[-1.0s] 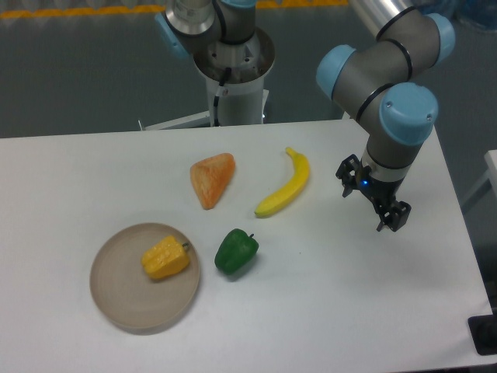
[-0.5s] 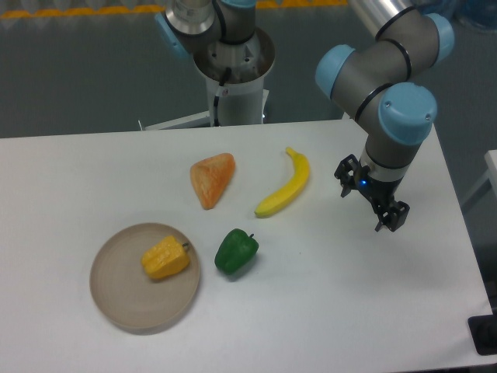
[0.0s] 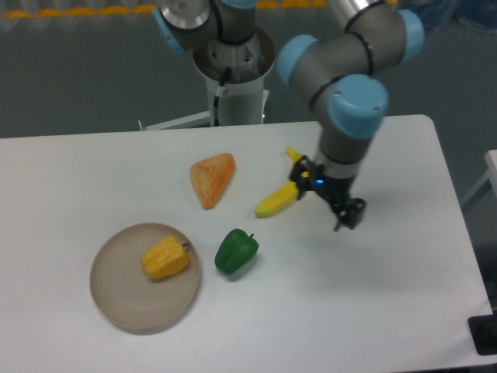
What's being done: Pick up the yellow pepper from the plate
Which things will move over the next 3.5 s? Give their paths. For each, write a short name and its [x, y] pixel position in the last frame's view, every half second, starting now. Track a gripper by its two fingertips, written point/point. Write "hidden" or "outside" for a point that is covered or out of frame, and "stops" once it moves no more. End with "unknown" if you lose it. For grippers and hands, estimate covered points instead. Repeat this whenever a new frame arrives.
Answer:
yellow bell pepper: [165, 258] [165, 258] [165, 258] [165, 258] [165, 258] [167, 259] [224, 243] [309, 223]
gripper: [340, 227]/[305, 199] [229, 236]/[196, 209] [190, 258]/[161, 230] [184, 264]/[156, 236] [171, 270]/[149, 247] [157, 264]/[156, 263] [228, 241]/[225, 239] [317, 221]/[314, 220]

